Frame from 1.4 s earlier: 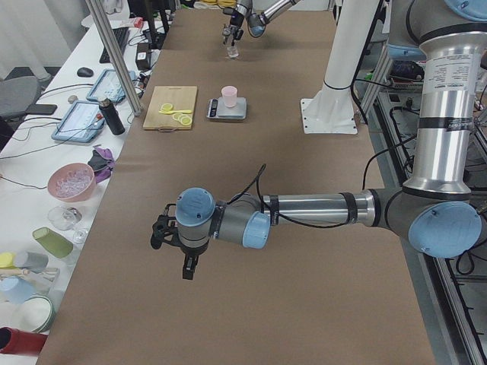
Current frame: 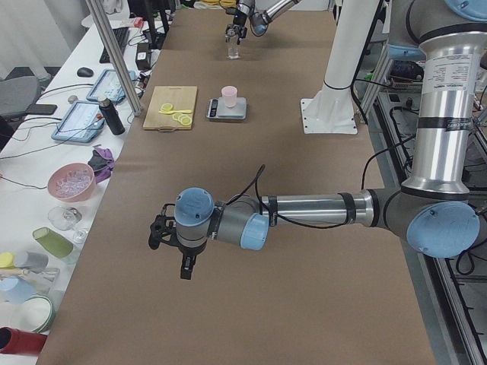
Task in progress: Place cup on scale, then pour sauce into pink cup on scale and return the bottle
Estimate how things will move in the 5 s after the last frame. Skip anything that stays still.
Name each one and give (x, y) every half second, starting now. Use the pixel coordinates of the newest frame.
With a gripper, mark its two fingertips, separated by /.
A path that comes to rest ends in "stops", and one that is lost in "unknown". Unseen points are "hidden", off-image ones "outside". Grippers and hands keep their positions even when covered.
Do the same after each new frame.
robot's right gripper: (238, 47)/(228, 44) (241, 45)/(232, 43) (246, 41)/(237, 40) (247, 32)/(239, 31) (241, 22)/(235, 22) (234, 18)/(232, 17) (232, 16)/(231, 13) (227, 12)/(228, 9) outside outside (232, 3)/outside

